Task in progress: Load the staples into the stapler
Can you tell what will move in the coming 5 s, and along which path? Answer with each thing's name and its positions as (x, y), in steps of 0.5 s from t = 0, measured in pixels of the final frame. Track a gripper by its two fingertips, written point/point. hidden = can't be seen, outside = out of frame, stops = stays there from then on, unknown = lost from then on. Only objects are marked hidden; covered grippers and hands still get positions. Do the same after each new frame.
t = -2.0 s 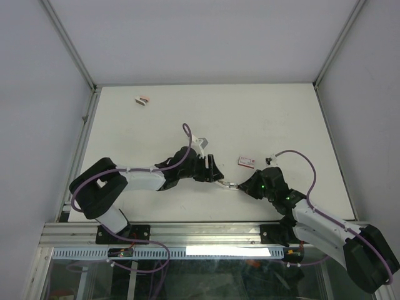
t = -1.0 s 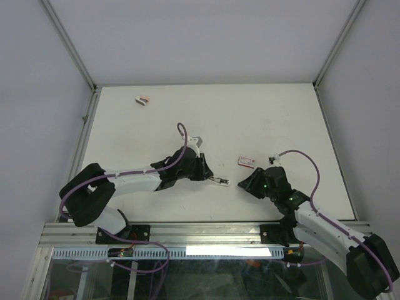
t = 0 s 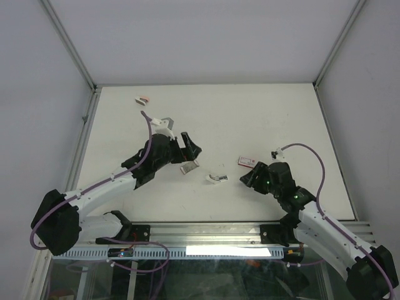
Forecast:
pink mini stapler: (143, 100) hidden hidden hidden hidden hidden (161, 132) (193, 147) (203, 152) (205, 153) (206, 155)
robot's left gripper: (181, 151)/(200, 148) (143, 119)/(159, 108) (140, 109)/(149, 101) (140, 105)/(146, 101) (141, 104)/(143, 103) (139, 117)/(140, 116) (161, 141)/(162, 140) (191, 156)/(192, 156) (199, 161)/(200, 162) stops
robot's right gripper: (241, 178)/(249, 182) (240, 177)/(249, 181) (238, 176)/(247, 179) (236, 175)/(245, 178) (236, 175)/(245, 178) (236, 174)/(245, 177) (228, 169)/(239, 171) (205, 164)/(215, 164) (201, 162)/(207, 163) (203, 161)/(206, 162) (205, 163)/(208, 163)

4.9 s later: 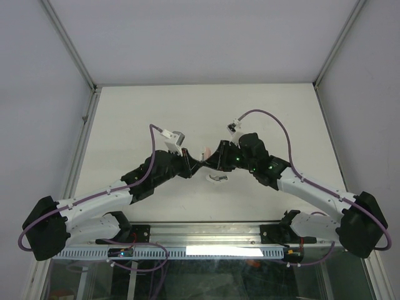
pink mini stapler: (206, 154) (208, 157) (210, 164) (215, 168) (216, 173) (212, 175) (212, 177) (212, 181) (213, 187) stops
robot's left gripper: (200, 162)/(202, 163) (200, 164)/(201, 164) (200, 170)/(201, 170) (191, 175)/(199, 180) (187, 174)/(200, 182) (199, 177)/(211, 188) (205, 183)/(209, 187) (205, 190)/(207, 192) (203, 200)/(206, 201) (208, 203)/(211, 204) (210, 203)/(212, 203)
robot's right gripper: (205, 163)/(207, 163) (213, 163)/(215, 163) (217, 168)/(219, 168) (223, 174)/(226, 173) (223, 179)/(226, 179) (219, 179)/(221, 179) (218, 180)/(220, 180) (220, 177)/(224, 177) (221, 173)/(230, 169) (216, 187)/(223, 180) (217, 188)/(220, 185)

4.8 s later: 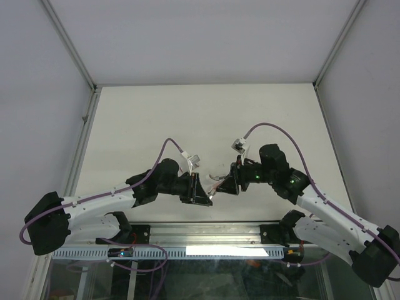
pink mini stapler: (215, 189) (215, 189) (213, 172) (214, 164) (217, 165) (220, 161) stops
robot's left gripper: (210, 203)/(212, 203) (209, 203)/(214, 203) (186, 165)/(199, 166) (166, 145)/(185, 148) (160, 143)/(180, 147) (160, 143)/(180, 147) (159, 143)/(180, 147) (143, 139)/(164, 138) (125, 136)/(146, 131) stops
robot's right gripper: (216, 189)/(220, 184) (218, 186)/(219, 184) (218, 171)/(221, 170) (223, 157)/(226, 158) (223, 159)/(227, 160) (225, 156)/(228, 157) (225, 153)/(235, 156) (215, 143)/(225, 143) (186, 157)/(191, 155) (184, 164)/(188, 162) (185, 167)/(189, 165)

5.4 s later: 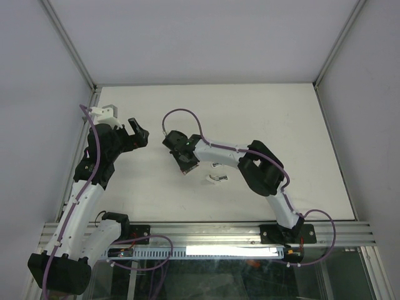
robot's left gripper: (126, 137)/(147, 132) (130, 137)/(150, 133) (171, 156)/(187, 157) (209, 189)/(223, 190) (215, 192)/(231, 192) (216, 186)/(234, 186) (215, 180)/(233, 182) (201, 165)/(219, 165) (157, 124)/(176, 122) (152, 131)/(171, 130) (150, 130)/(170, 130)
robot's right gripper: (186, 168)/(189, 166) (186, 166)/(187, 165) (213, 142)/(214, 142) (242, 151)/(243, 151) (243, 153)/(245, 153) (244, 153)/(245, 153) (241, 160)/(242, 159) (230, 172)/(232, 172) (221, 179)/(222, 178) (218, 176)/(219, 176) (218, 176)/(219, 176)

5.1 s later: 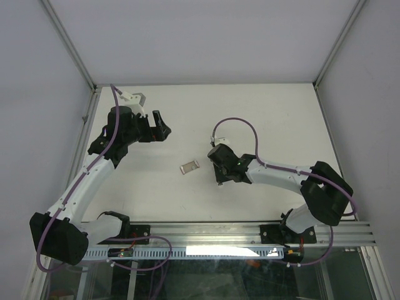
robot's left gripper: (150, 130)/(170, 130) (150, 130)/(170, 130) (149, 130)/(169, 129) (149, 130)/(169, 129) (152, 134)/(171, 133) (155, 143)/(170, 138) (136, 131)/(152, 125) (135, 131)/(152, 125) (135, 131)/(152, 126) (149, 142)/(164, 137) (182, 159)/(198, 157)
robot's right gripper: (218, 176)/(219, 176) (218, 176)/(219, 176) (218, 176)/(219, 176) (217, 177)/(221, 176) (212, 164)/(218, 163) (192, 158)/(198, 157) (189, 166)/(193, 164) (190, 165)/(194, 164) (192, 166)/(195, 165) (191, 164)/(193, 164) (214, 140)/(216, 140)

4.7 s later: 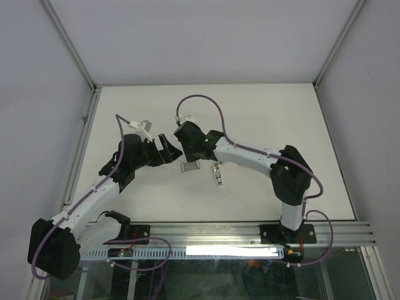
robot's left gripper: (165, 155)/(181, 151) (193, 149)/(210, 148) (211, 149)/(227, 148) (212, 160)/(228, 159) (217, 165)/(233, 164) (222, 166)/(238, 166) (214, 155)/(230, 154) (176, 122)/(192, 119) (160, 119)/(177, 118) (158, 124)/(176, 123) (156, 123)/(174, 122)
robot's right gripper: (190, 156)/(192, 155) (235, 137)/(238, 137) (249, 144)/(251, 144) (249, 143)/(251, 143) (249, 145)/(251, 145) (248, 149)/(250, 149) (243, 155)/(245, 155) (228, 163)/(229, 162) (226, 161)/(228, 160) stops

